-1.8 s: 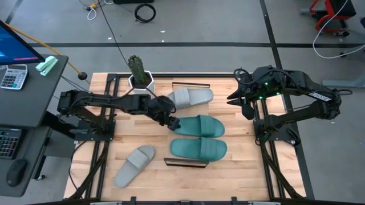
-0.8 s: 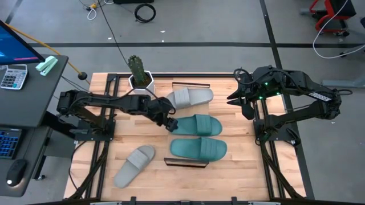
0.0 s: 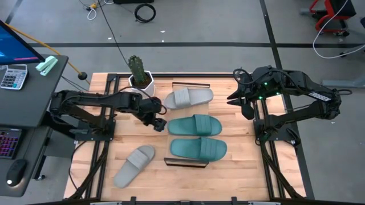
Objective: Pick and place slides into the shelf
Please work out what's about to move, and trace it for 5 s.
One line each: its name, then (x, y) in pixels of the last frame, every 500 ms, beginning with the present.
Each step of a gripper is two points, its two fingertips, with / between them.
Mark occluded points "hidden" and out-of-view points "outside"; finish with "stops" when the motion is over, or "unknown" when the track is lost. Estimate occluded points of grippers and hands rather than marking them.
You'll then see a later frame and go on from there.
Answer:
robot's left gripper: (157, 124)/(165, 128) (145, 120)/(154, 124) (139, 120)/(148, 125) (140, 116)/(147, 120) (141, 114)/(148, 118) (143, 114)/(150, 118) (145, 113)/(152, 117) stops
robot's right gripper: (227, 103)/(227, 99) (227, 109)/(228, 105) (222, 117)/(224, 114) (222, 119)/(223, 118) (220, 121)/(222, 120) (220, 125)/(221, 125) (219, 125)/(220, 125) (217, 125)/(220, 125) (219, 125)/(222, 124) (216, 125)/(219, 124) (216, 125)/(217, 125)

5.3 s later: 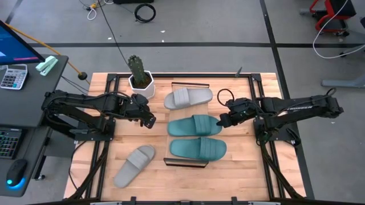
robot's left gripper: (146, 112)/(153, 116) (146, 111)/(153, 115) (146, 111)/(153, 115) (146, 111)/(153, 115) (145, 112)/(152, 117) (146, 117)/(152, 120) (148, 130)/(151, 135) (148, 139)/(149, 144) (145, 145)/(144, 150) (149, 143)/(148, 148) (148, 139)/(146, 144)
robot's right gripper: (216, 125)/(217, 124) (220, 126)/(221, 126) (221, 128)/(223, 128) (221, 129)/(224, 129) (225, 129)/(229, 128) (229, 123)/(232, 122) (235, 112)/(238, 110) (235, 112)/(238, 109) (234, 112)/(238, 109) (233, 114)/(237, 111) (231, 114)/(234, 112)

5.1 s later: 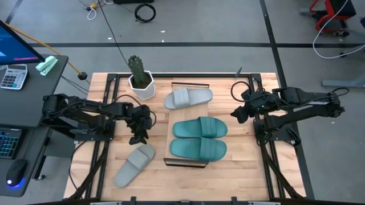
gray slide sandal: (135, 166) (135, 166) (135, 166) (137, 167) (139, 168) (141, 170) (139, 170) (142, 164) (153, 154) (166, 144) (173, 128)
robot's left gripper: (148, 139)/(147, 144) (149, 141)/(147, 147) (151, 146)/(149, 152) (152, 149)/(150, 154) (152, 152)/(151, 153) (157, 150)/(157, 152) (152, 148)/(152, 149) (144, 140)/(144, 141) (149, 127)/(149, 128) (151, 123)/(152, 122) (148, 118)/(148, 117)

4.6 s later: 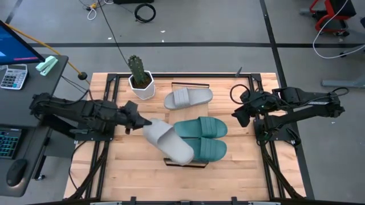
gray slide sandal: (168, 142) (174, 124) (182, 113) (192, 112) (196, 109) (193, 113) (189, 112) (191, 106) (195, 110) (194, 112) (192, 110)
robot's left gripper: (151, 123)/(151, 122) (146, 118)/(147, 117) (161, 109)/(161, 108) (170, 107)/(170, 106) (170, 110)/(171, 109) (167, 111)/(168, 110) (163, 109)/(163, 108) (165, 105)/(166, 104) (171, 112)/(172, 110) (169, 110)/(170, 109) (167, 109)/(168, 108)

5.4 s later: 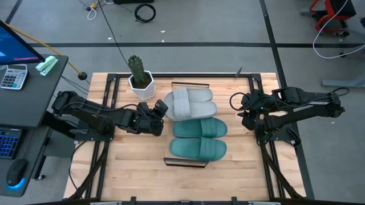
robot's left gripper: (166, 109)/(166, 108) (164, 106)/(165, 105) (164, 103)/(164, 101) (164, 105)/(165, 104) (161, 105)/(162, 104) (160, 106)/(161, 105) (164, 109)/(165, 108) (162, 109)/(163, 107) (162, 110)/(165, 107) (160, 112)/(166, 107) (154, 108)/(160, 103)

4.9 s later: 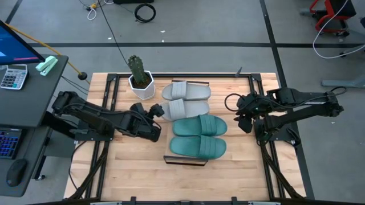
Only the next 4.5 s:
robot's left gripper: (155, 111)/(161, 106) (135, 88)/(138, 85) (136, 93)/(139, 94) (134, 106)/(137, 110) (126, 110)/(128, 115) (126, 114)/(128, 117) (124, 106)/(126, 108) (122, 100)/(124, 102) stops
robot's right gripper: (234, 120)/(236, 115) (235, 109)/(237, 104) (248, 111)/(248, 110) (240, 114)/(240, 112) (243, 110)/(244, 108) (253, 112)/(254, 110) (258, 117)/(259, 115) (246, 120)/(246, 119) (238, 118)/(239, 117) (234, 116)/(234, 116)

